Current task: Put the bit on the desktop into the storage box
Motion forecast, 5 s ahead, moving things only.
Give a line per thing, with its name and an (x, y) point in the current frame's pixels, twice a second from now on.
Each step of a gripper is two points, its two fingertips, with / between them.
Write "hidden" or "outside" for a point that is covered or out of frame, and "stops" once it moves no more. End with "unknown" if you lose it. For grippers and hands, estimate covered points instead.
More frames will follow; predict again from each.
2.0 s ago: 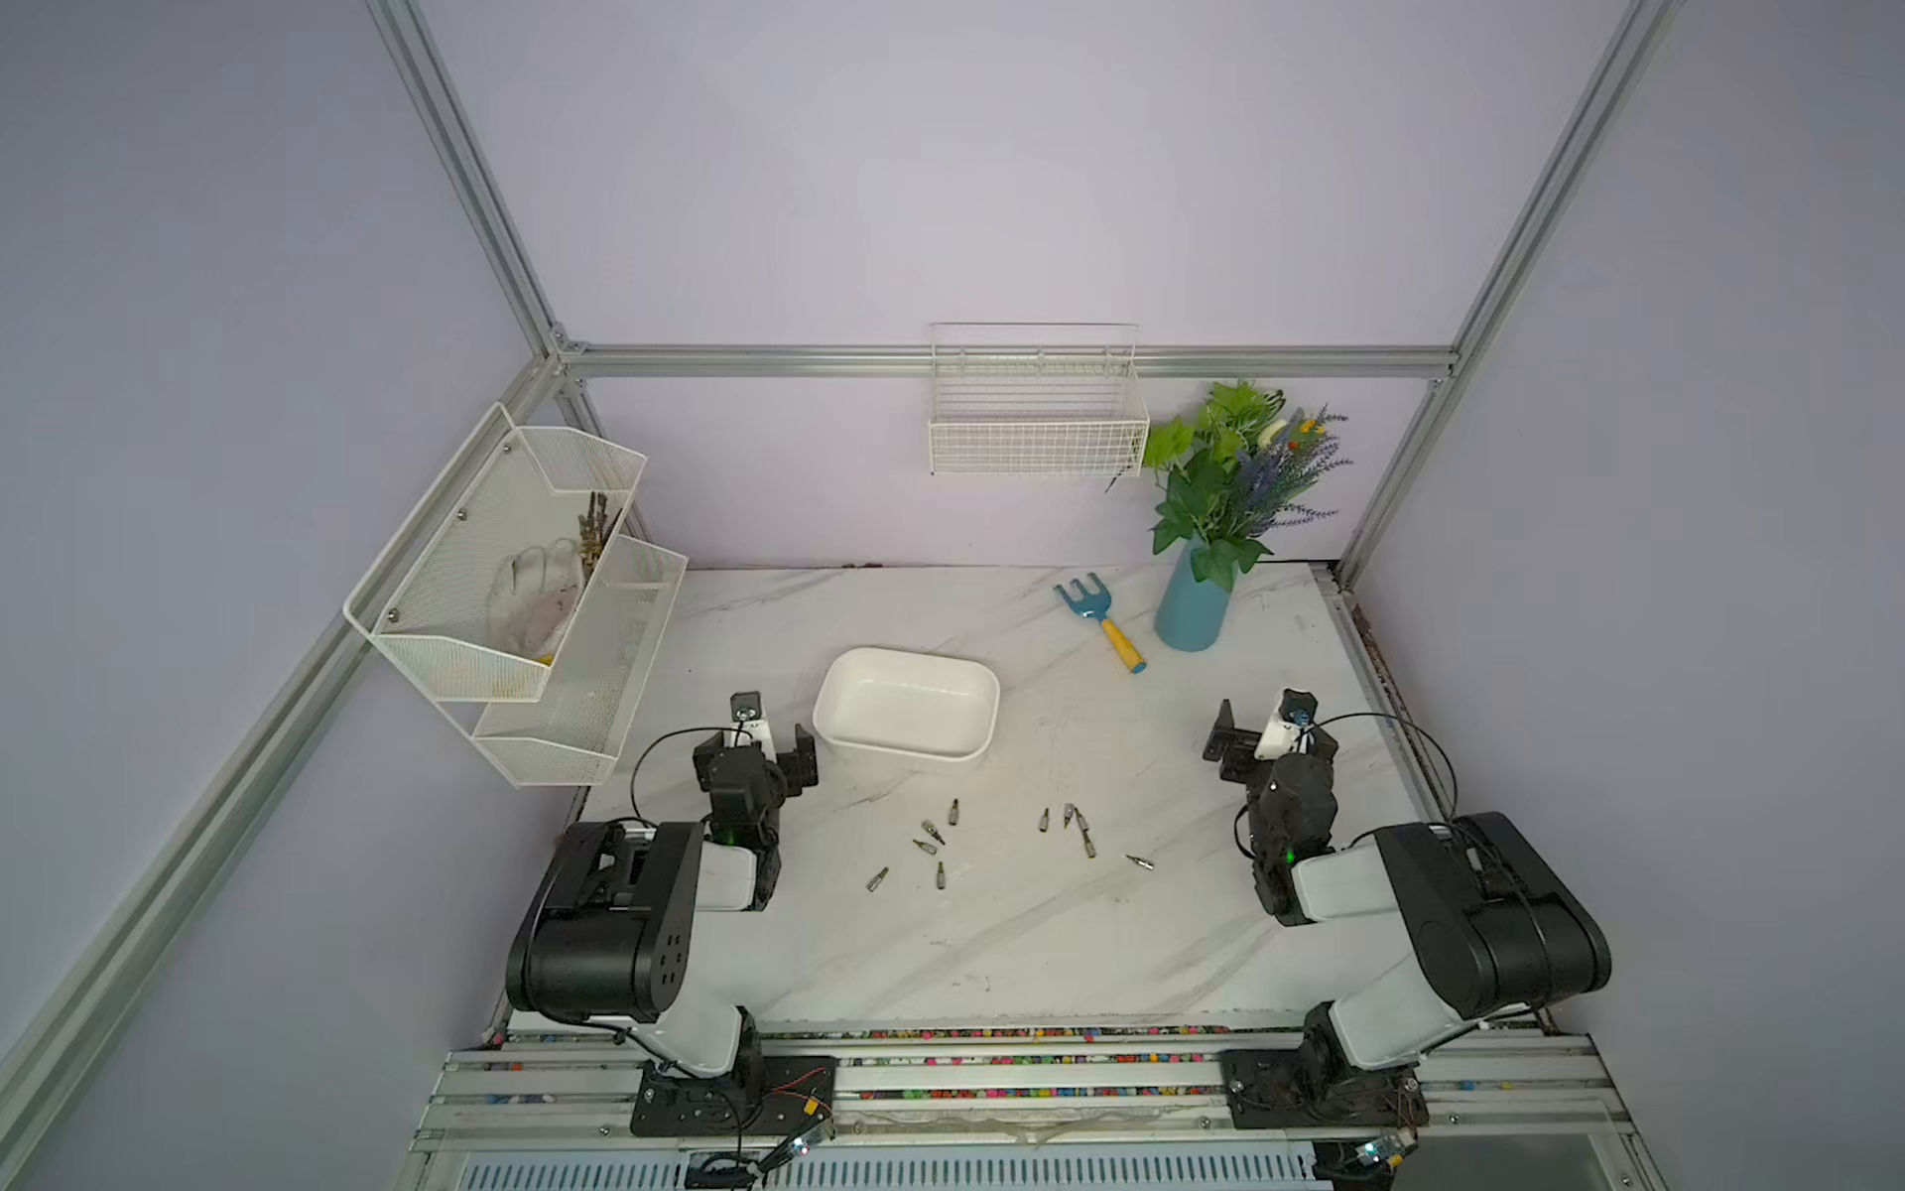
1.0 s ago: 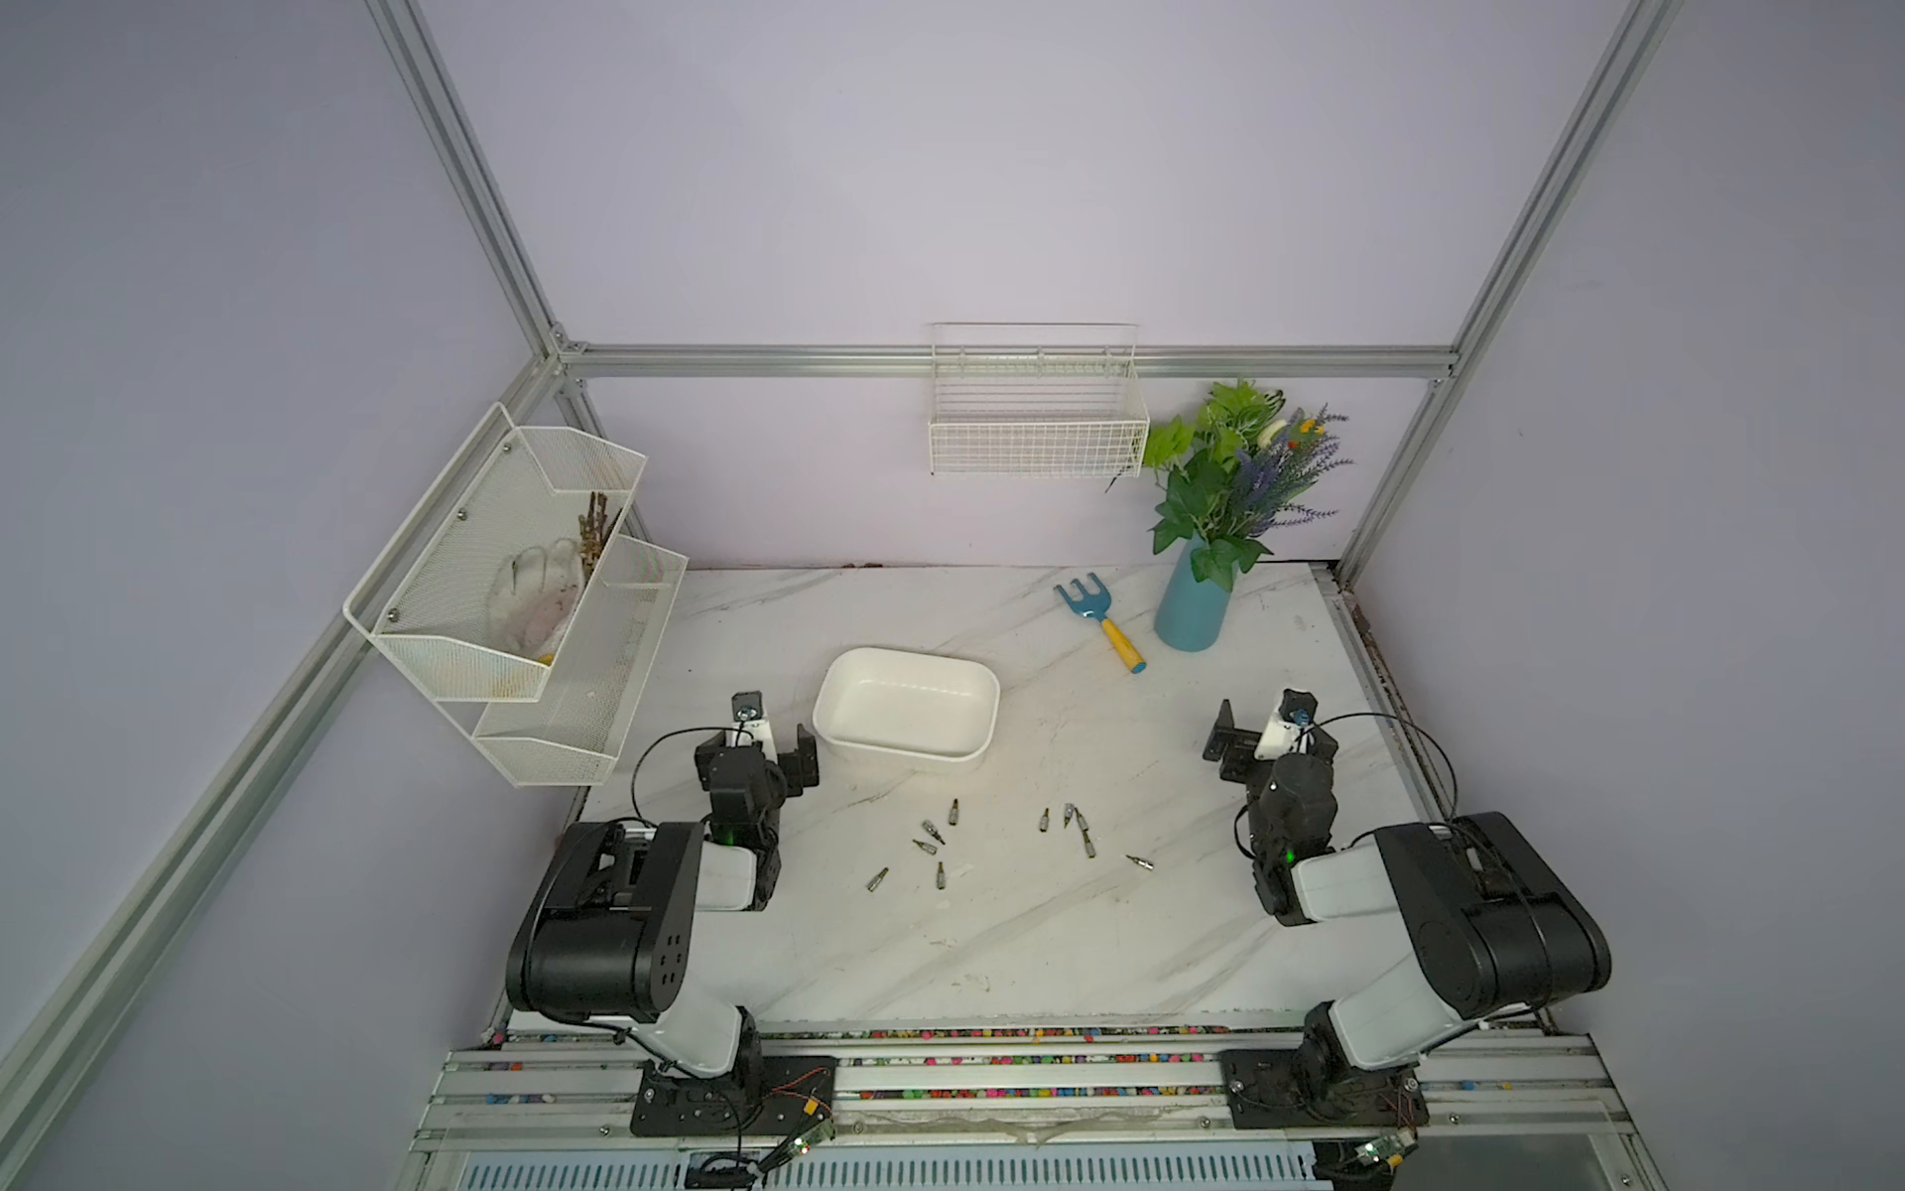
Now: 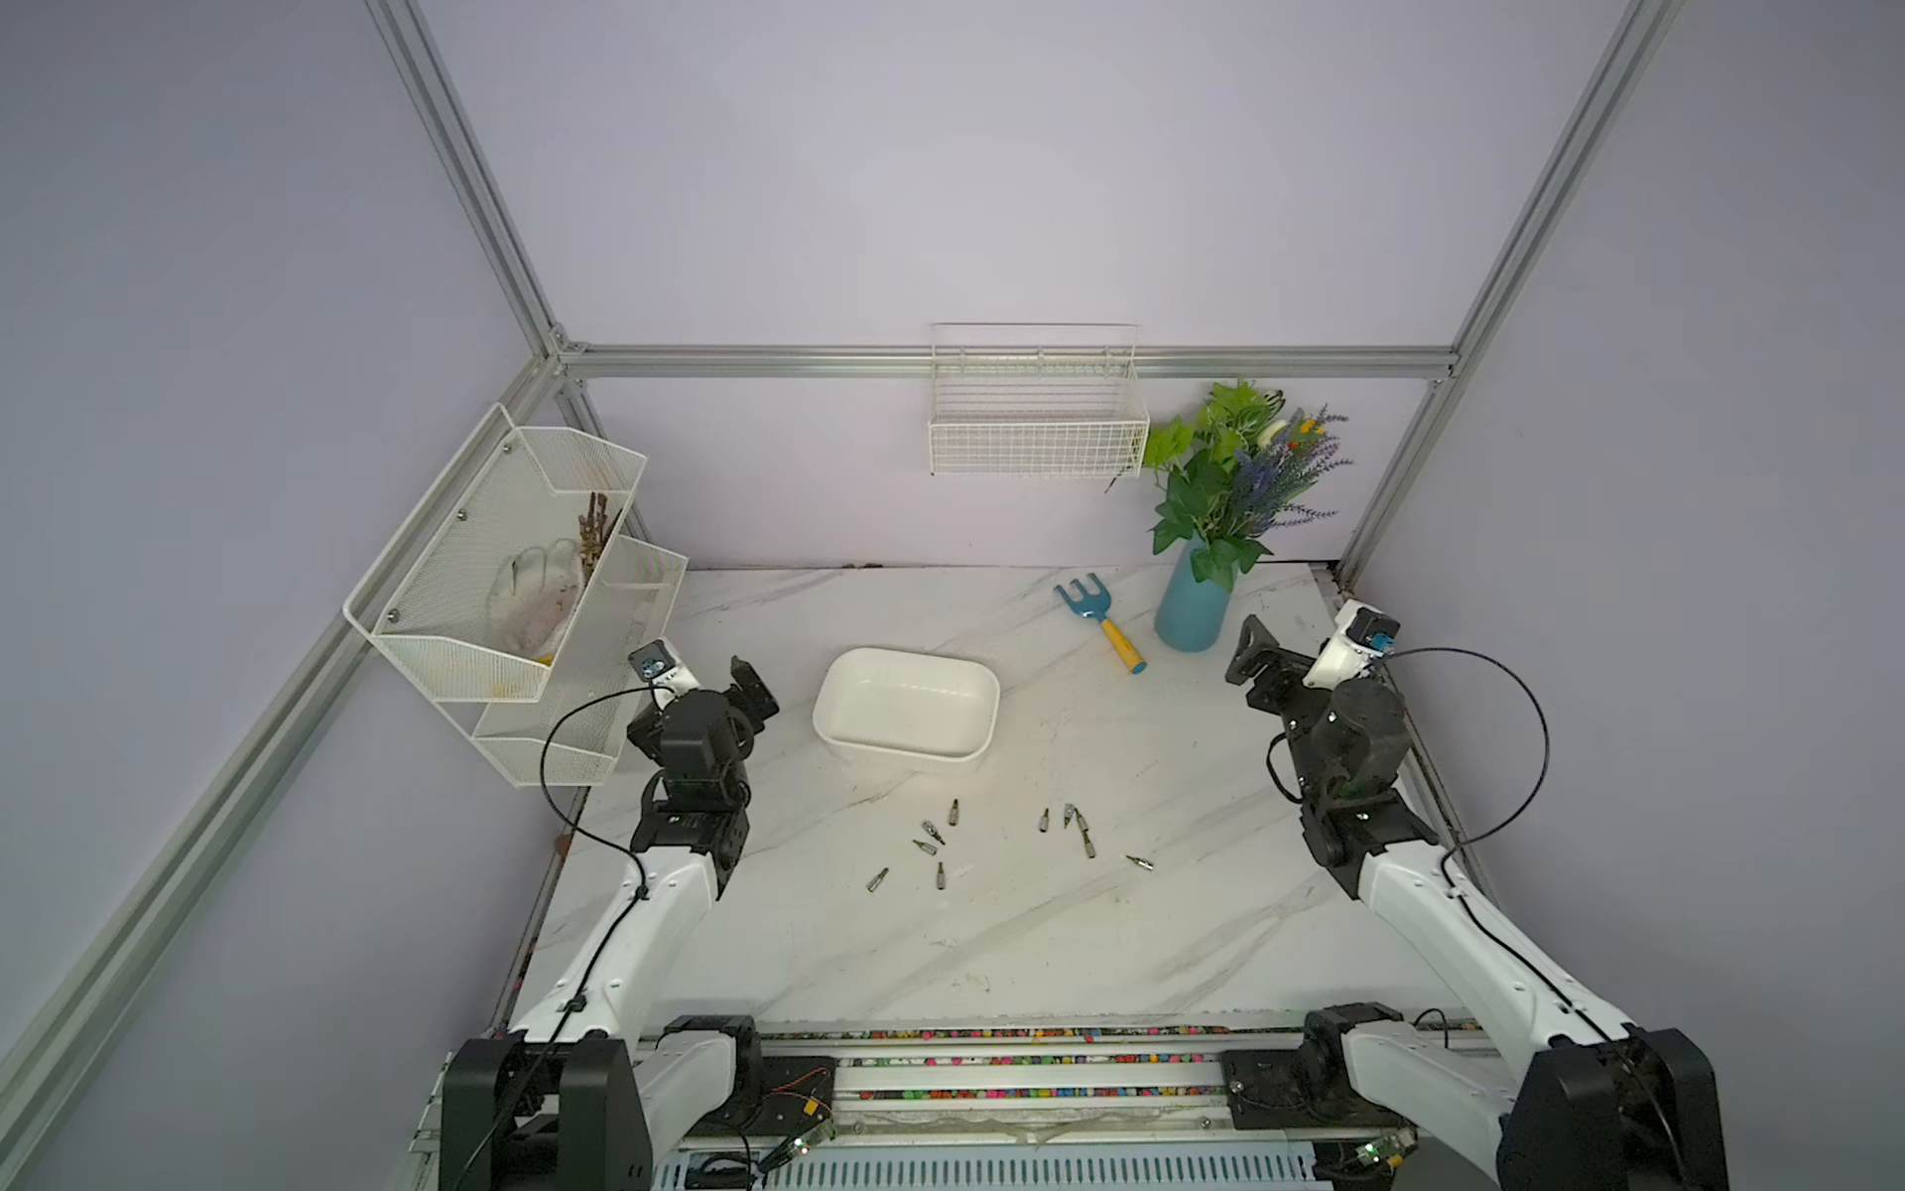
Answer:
white storage box: (905, 706) (905, 706) (908, 706) (939, 706) (987, 706) (1007, 708) stops
robot's left gripper: (664, 700)/(738, 661) (746, 697)/(811, 668) (802, 713)/(857, 685) (847, 710)/(899, 686) (901, 717)/(954, 698) (919, 722)/(973, 703) (880, 729)/(940, 711) (857, 762)/(922, 751) stops
robot's right gripper: (1247, 620)/(1319, 642) (1143, 689)/(1196, 699) (1141, 713)/(1192, 724) (1141, 713)/(1192, 722) (1145, 710)/(1197, 719) (1147, 714)/(1202, 725) (1113, 750)/(1173, 761) (1116, 805)/(1187, 807) (1130, 856)/(1181, 852) (1129, 871)/(1161, 865) (1130, 861)/(1148, 858)

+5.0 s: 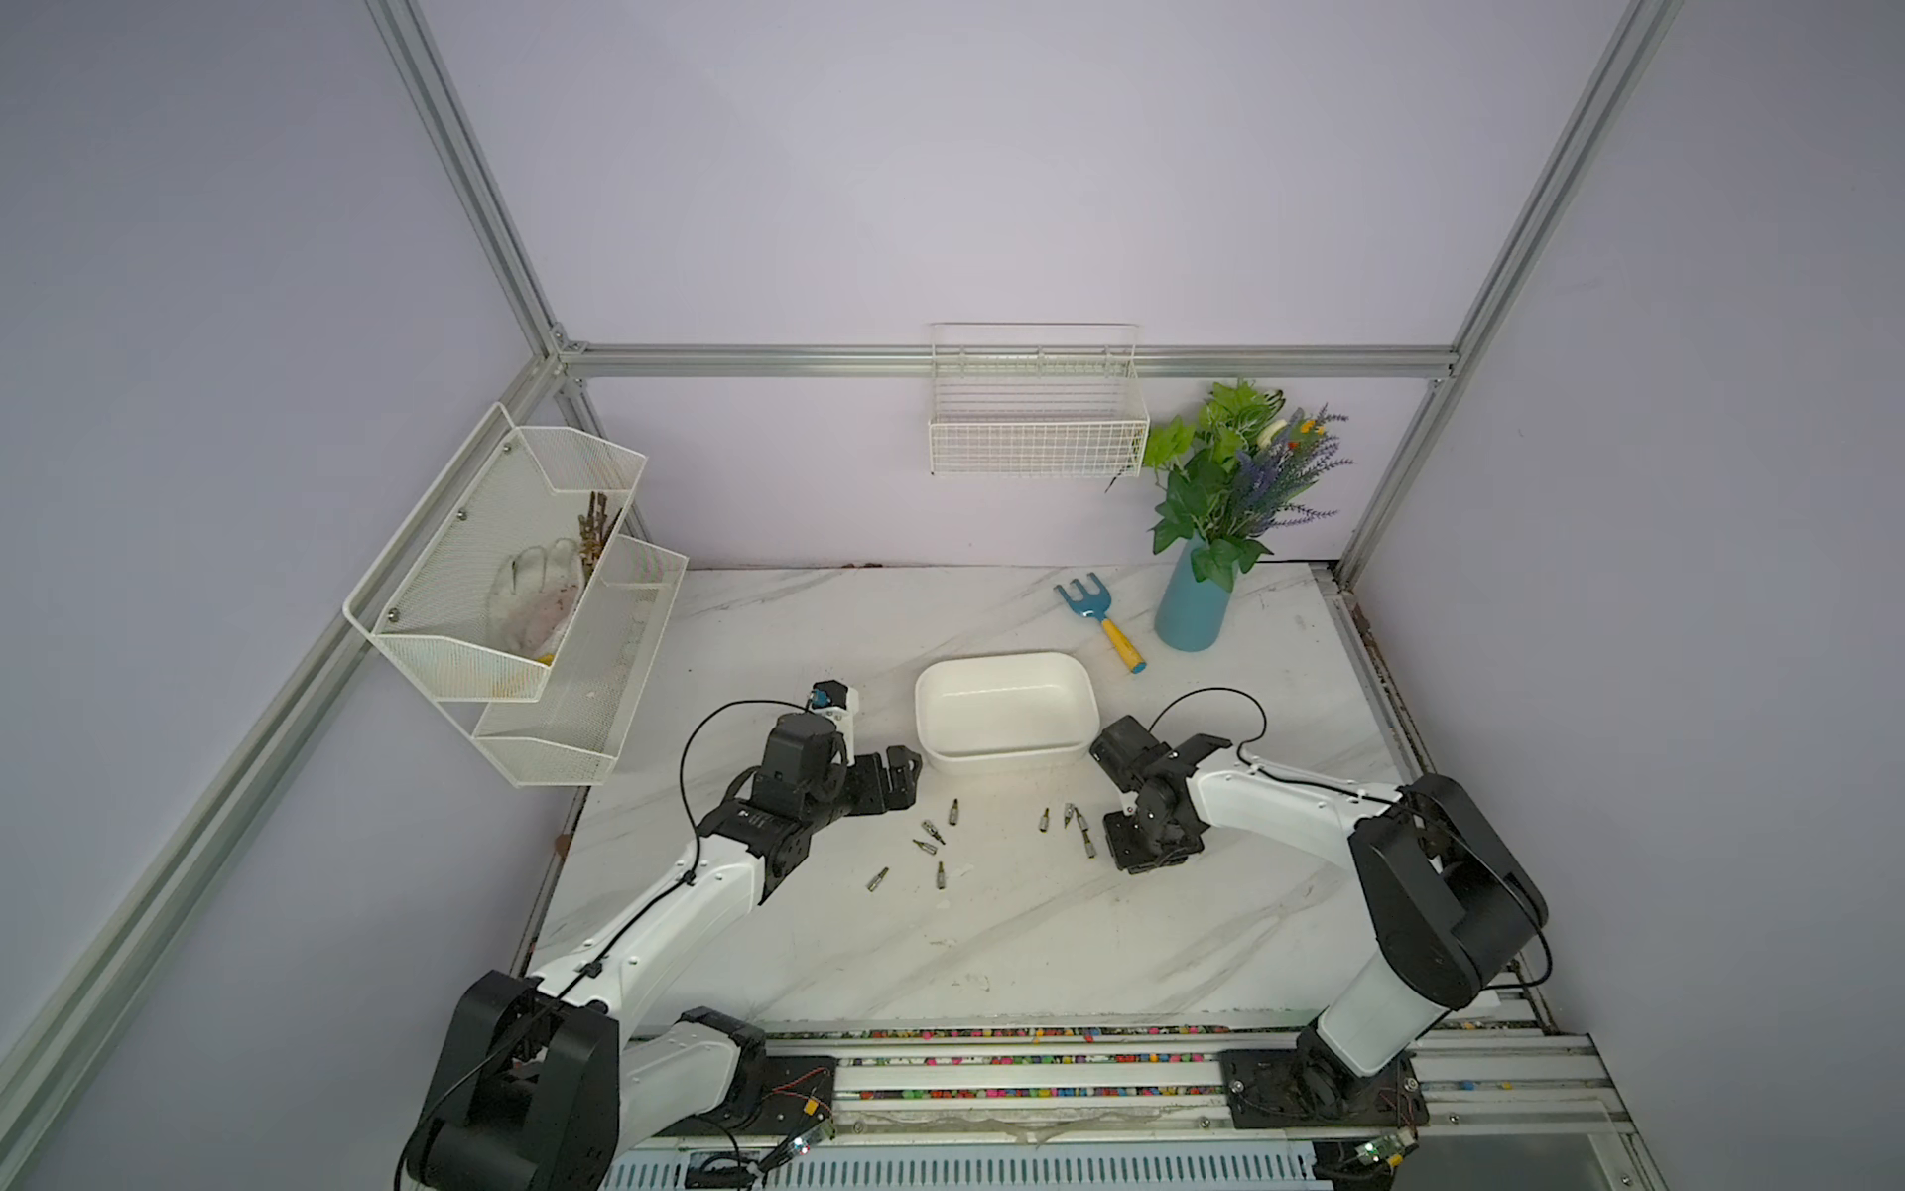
robot's left gripper: (854, 768)/(920, 762) (854, 768)/(920, 763) (853, 768)/(918, 763) (843, 763)/(911, 756) (841, 775)/(909, 769) (833, 796)/(903, 788) (837, 836)/(910, 832) (849, 862)/(917, 862) (858, 881)/(898, 881) stops
robot's right gripper: (1130, 861)/(1148, 857) (1141, 864)/(1155, 862) (1146, 862)/(1154, 861) (1090, 745)/(1098, 744) (1017, 706)/(1024, 706) (1013, 700)/(1039, 699) (1084, 741)/(1123, 736) (1111, 738)/(1179, 733) (1122, 736)/(1191, 734) stops

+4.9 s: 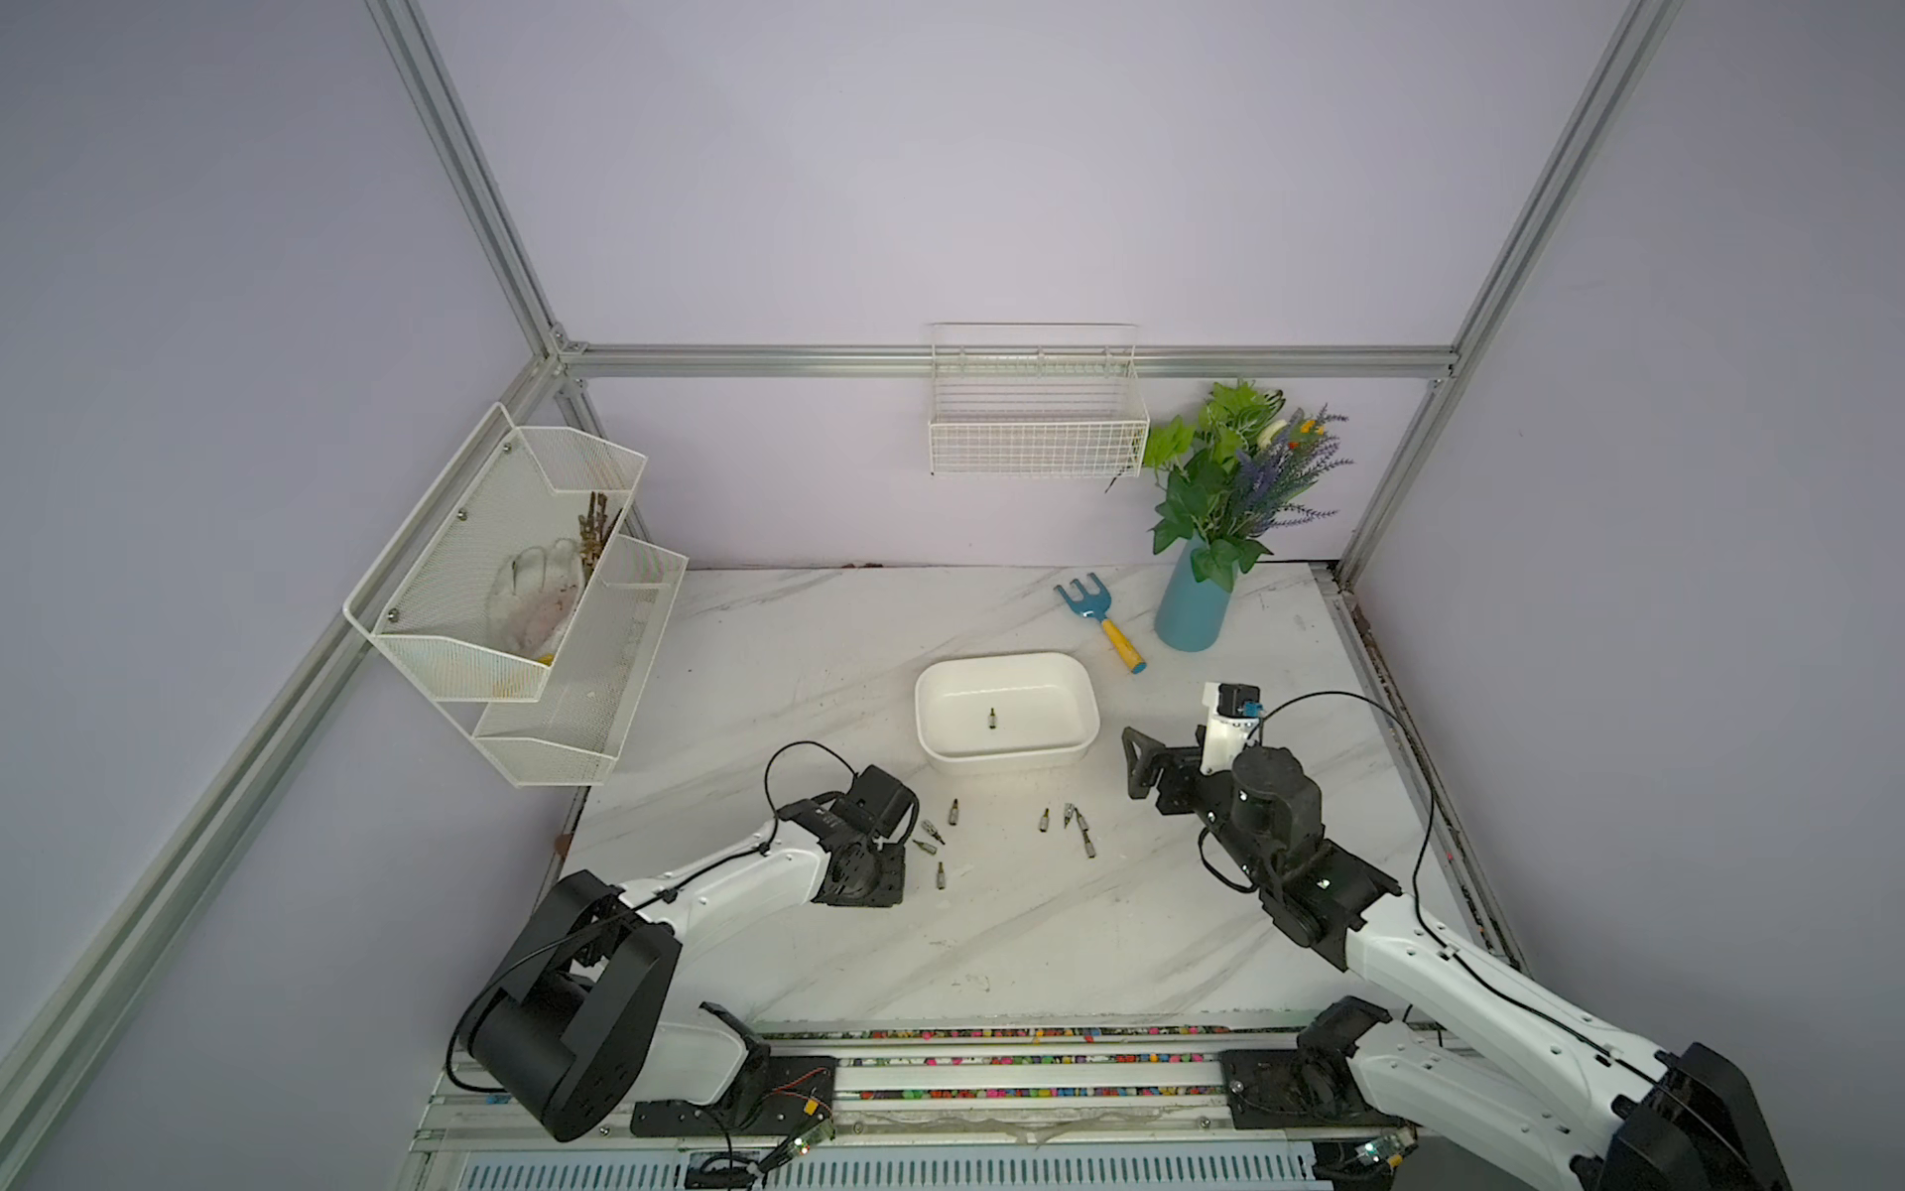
robot's left gripper: (861, 887)/(885, 887) (868, 885)/(880, 885) (876, 877)/(885, 877) (931, 768)/(940, 767) (989, 704)/(997, 704) (983, 701)/(1023, 704) (910, 724)/(981, 726) (837, 778)/(913, 781) (817, 767)/(895, 769) stops
robot's right gripper: (1126, 732)/(1195, 730) (1131, 737)/(1200, 735) (1132, 735)/(1201, 733) (1131, 736)/(1199, 734) (1120, 742)/(1189, 740) (1102, 743)/(1169, 738) (1089, 781)/(1141, 775) (1081, 840)/(1114, 834) (1080, 852)/(1102, 847) stops

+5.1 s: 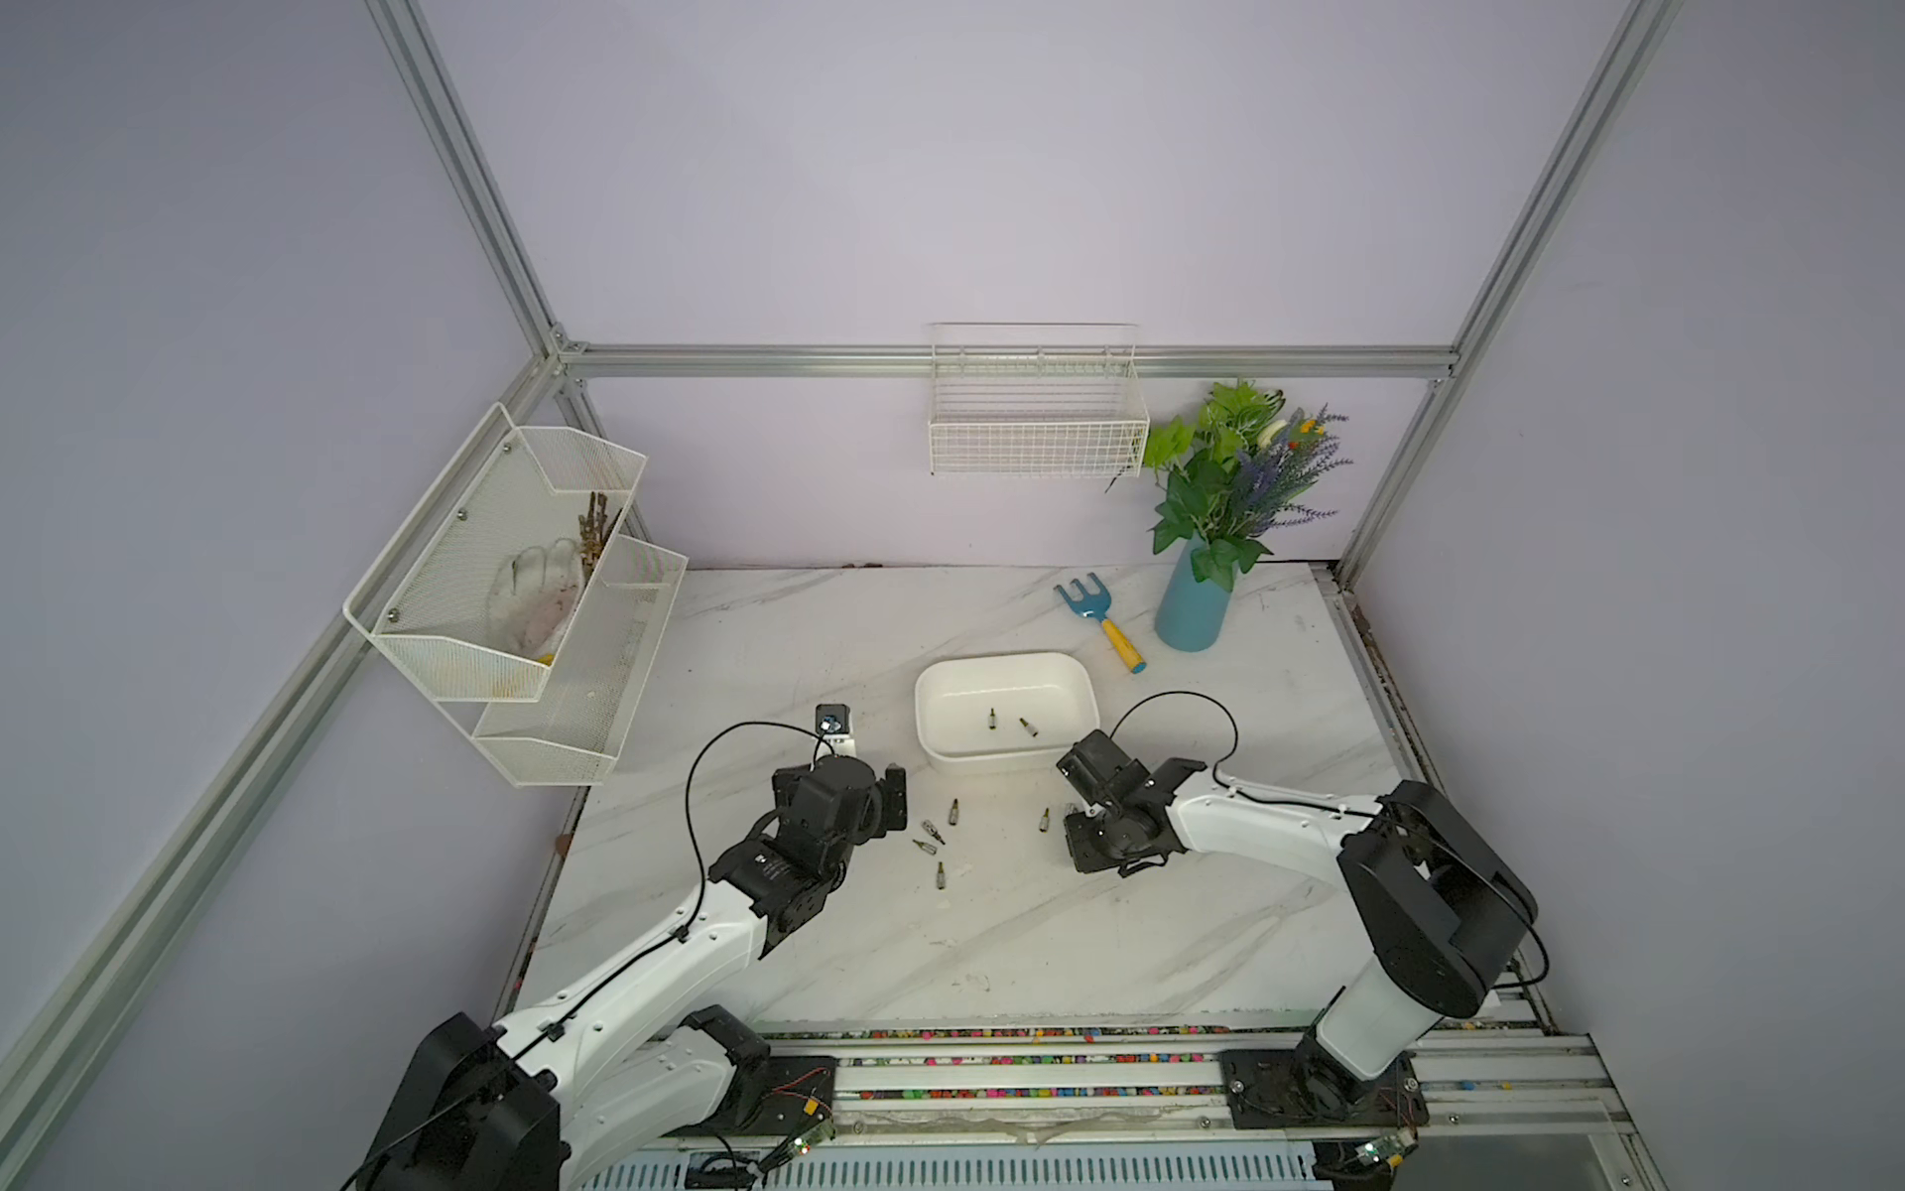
small metal bit: (991, 718) (991, 718) (991, 718) (991, 718) (991, 718) (996, 710) (1016, 699) stops
small metal bit: (1027, 724) (1027, 724) (1027, 724) hidden hidden hidden (1066, 703) stops
robot's left gripper: (814, 768)/(892, 768) (814, 768)/(892, 768) (814, 767)/(892, 768) (814, 767)/(892, 768) (815, 767)/(894, 768) (823, 768)/(901, 771) (856, 799)/(932, 801) (907, 848)/(971, 853) (921, 877)/(963, 882) (919, 881)/(951, 885) (925, 879)/(944, 881)
robot's right gripper: (1083, 851)/(1094, 849) (1086, 851)/(1093, 849) (1091, 830)/(1098, 828) (1033, 738)/(1040, 737) (1013, 704)/(1027, 703) (1032, 715)/(1063, 711) (1091, 760)/(1139, 752) (1101, 747)/(1172, 743) (1121, 739)/(1194, 740) stops

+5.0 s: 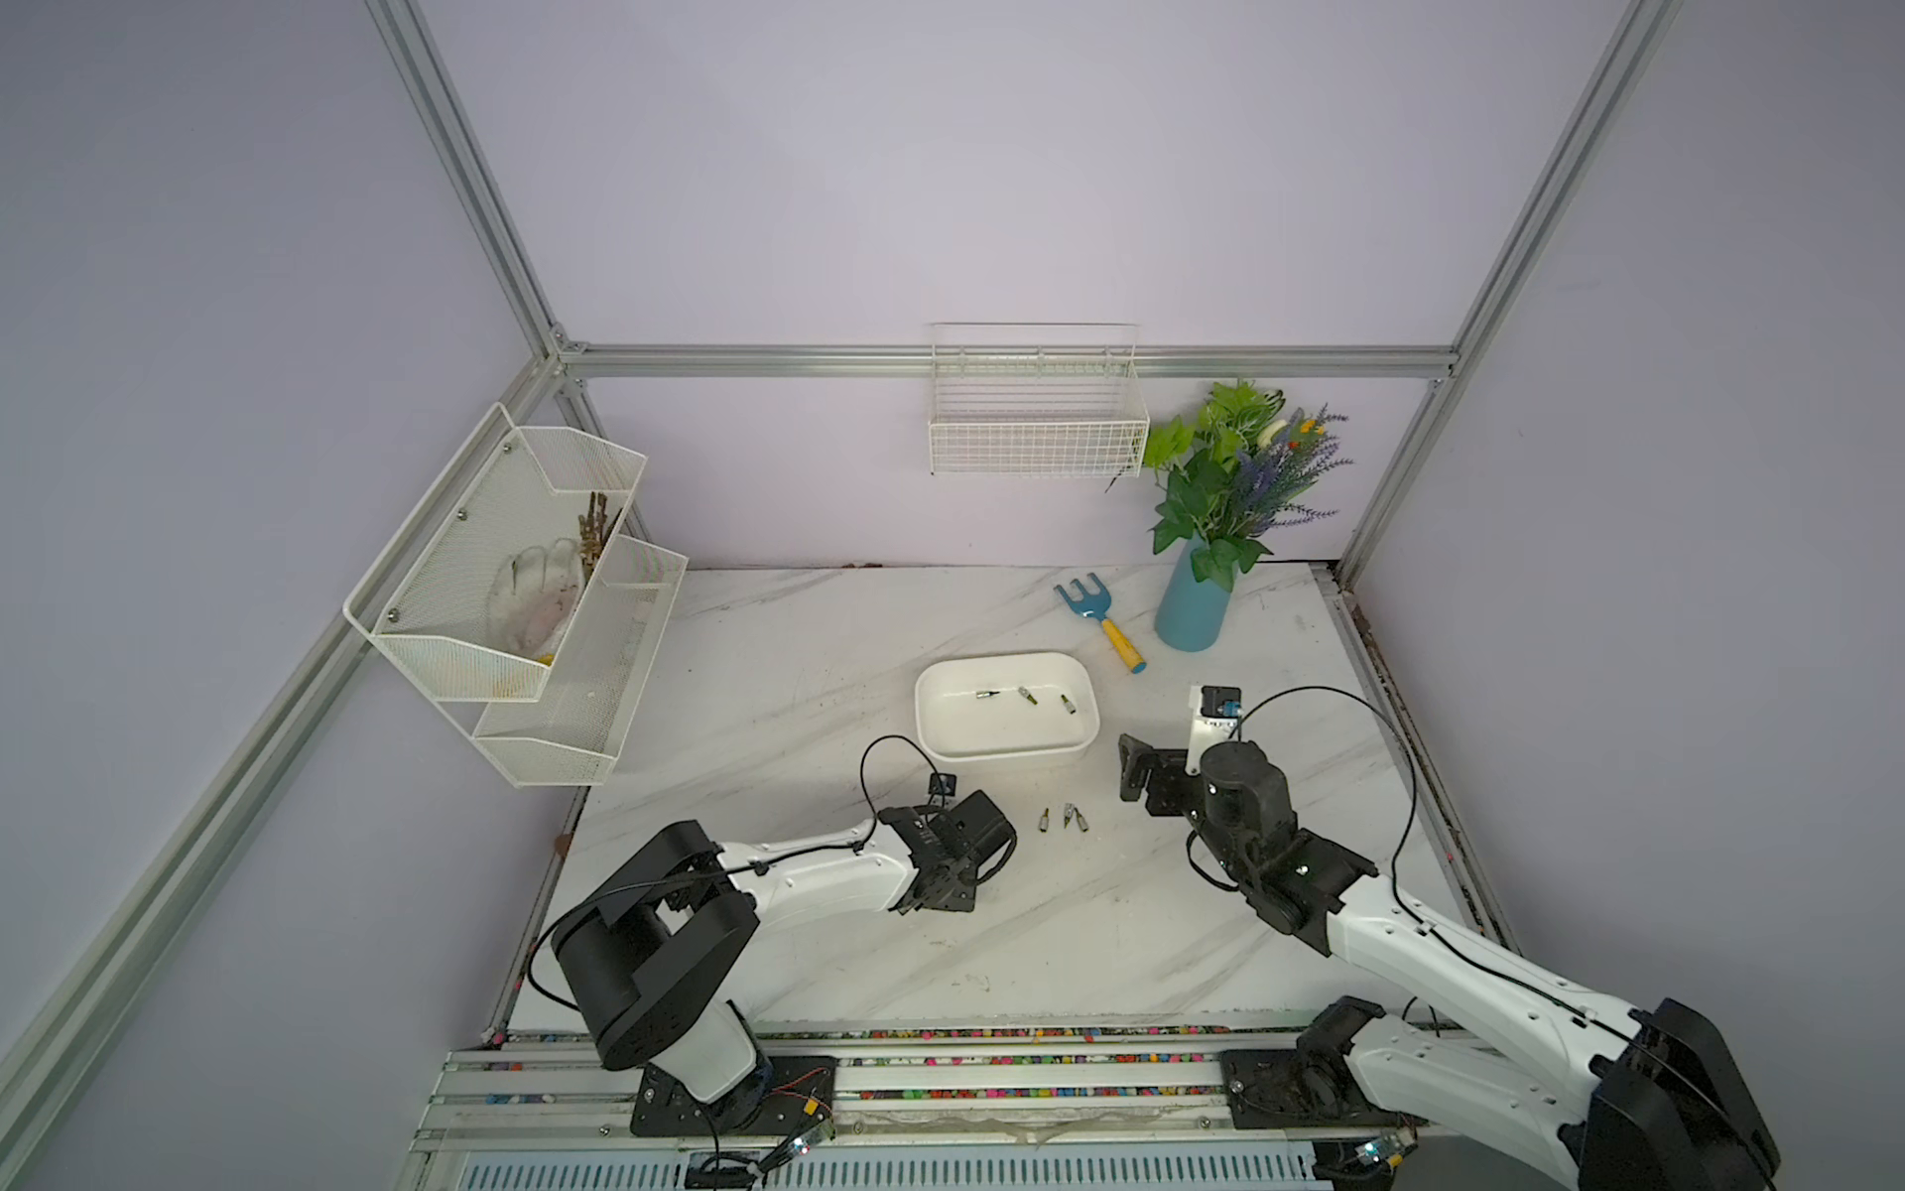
robot's left gripper: (925, 879)/(944, 881) (926, 881)/(940, 882) (928, 882)/(937, 883) (947, 862)/(955, 863) (969, 735)/(977, 736) (949, 695)/(971, 696) (908, 703)/(979, 703) (830, 766)/(905, 764) (816, 755)/(893, 752) stops
robot's right gripper: (1123, 739)/(1195, 740) (1123, 738)/(1196, 739) (1123, 737)/(1196, 738) (1123, 737)/(1195, 738) (1123, 737)/(1196, 738) (1123, 737)/(1195, 738) (1092, 756)/(1153, 750) (1072, 809)/(1112, 801) (1071, 828)/(1096, 822) stops

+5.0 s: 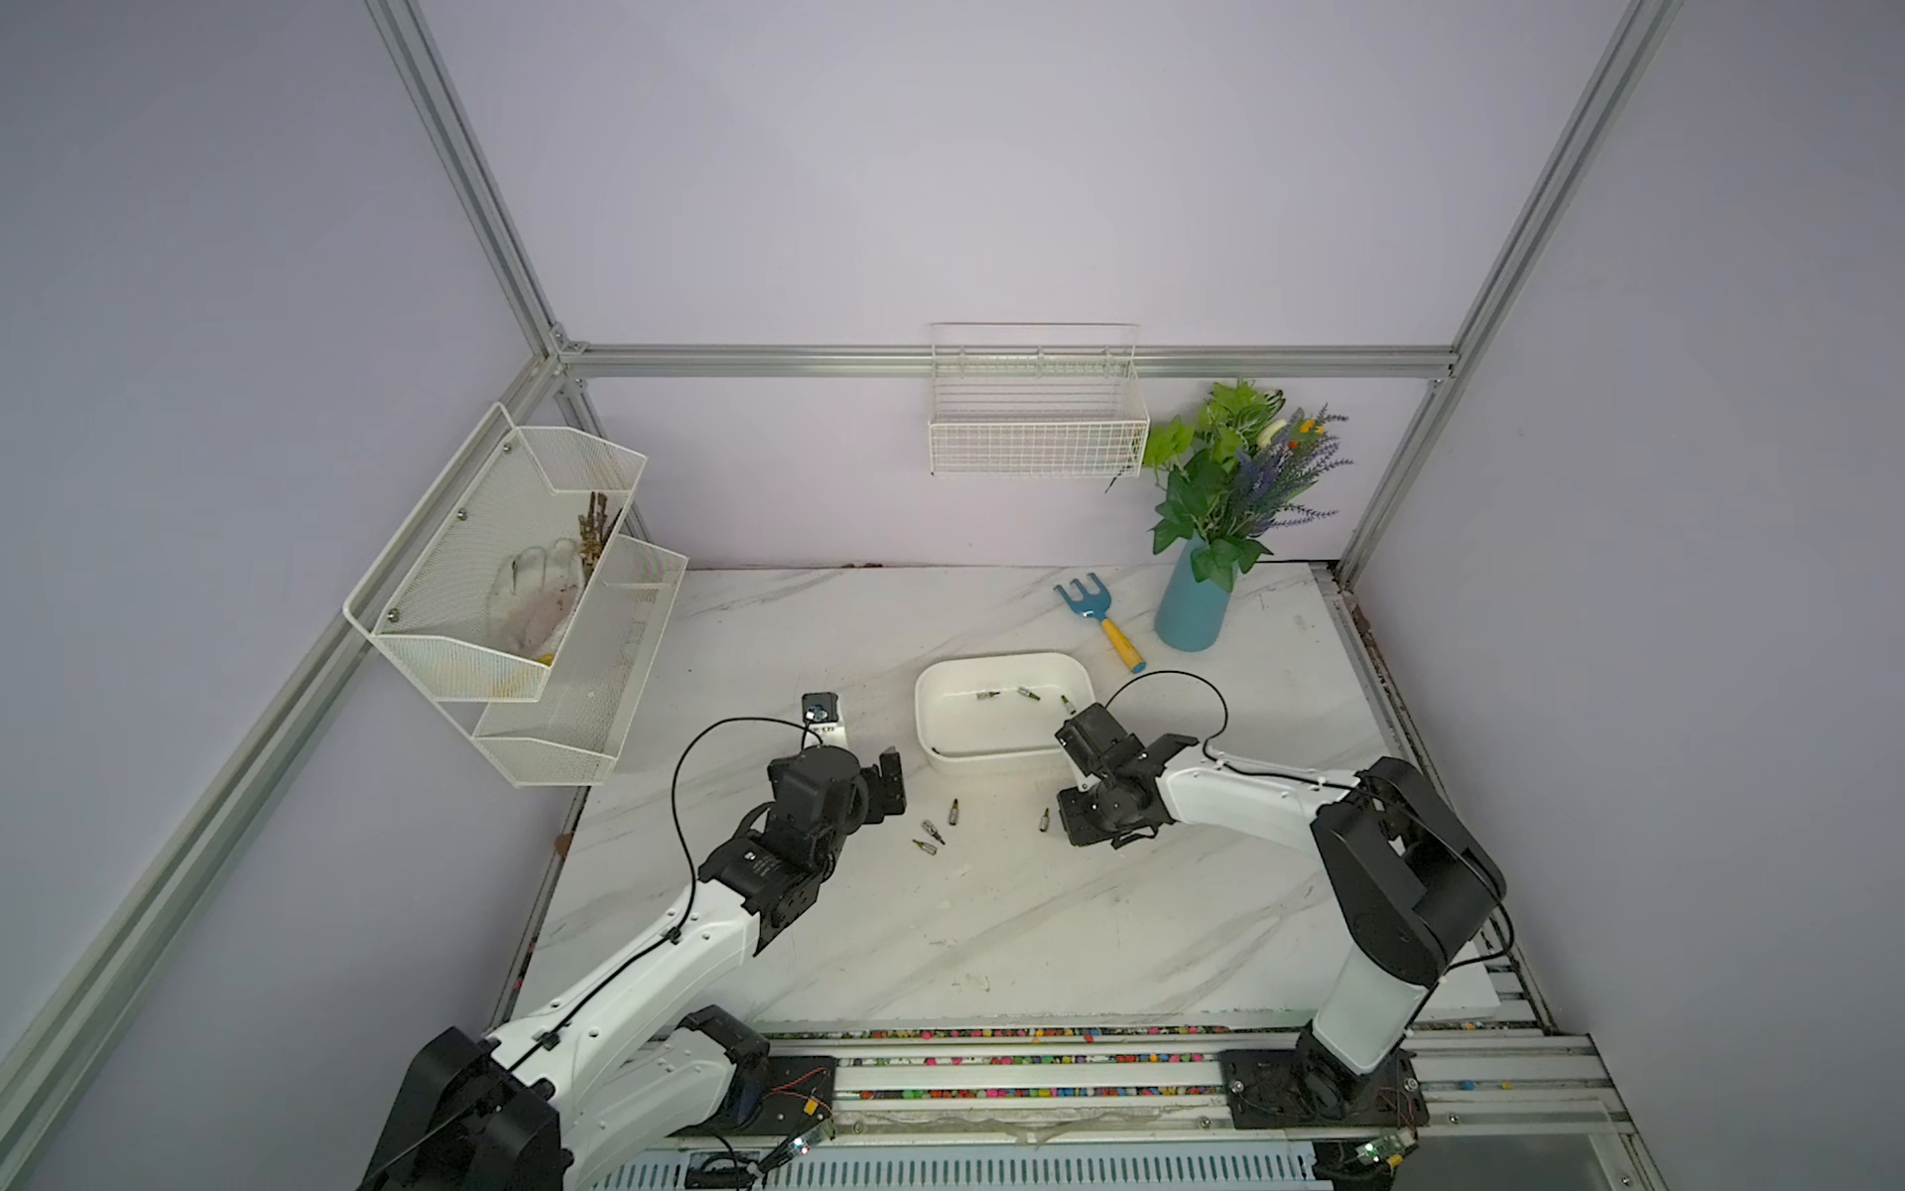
robot's left gripper: (815, 755)/(892, 752) (815, 755)/(892, 752) (813, 752)/(891, 749) (813, 751)/(891, 748) (815, 750)/(892, 746) (822, 762)/(899, 761) (888, 777)/(958, 783) (933, 801)/(992, 809) (937, 810)/(980, 817) (943, 816)/(973, 822) (950, 818)/(964, 820)
robot's right gripper: (1074, 826)/(1086, 823) (1077, 824)/(1085, 822) (1089, 805)/(1097, 803) (1054, 723)/(1062, 722) (1018, 701)/(1036, 699) (1037, 694)/(1071, 692) (1098, 753)/(1136, 747) (1121, 734)/(1185, 730) (1141, 727)/(1215, 729) stops

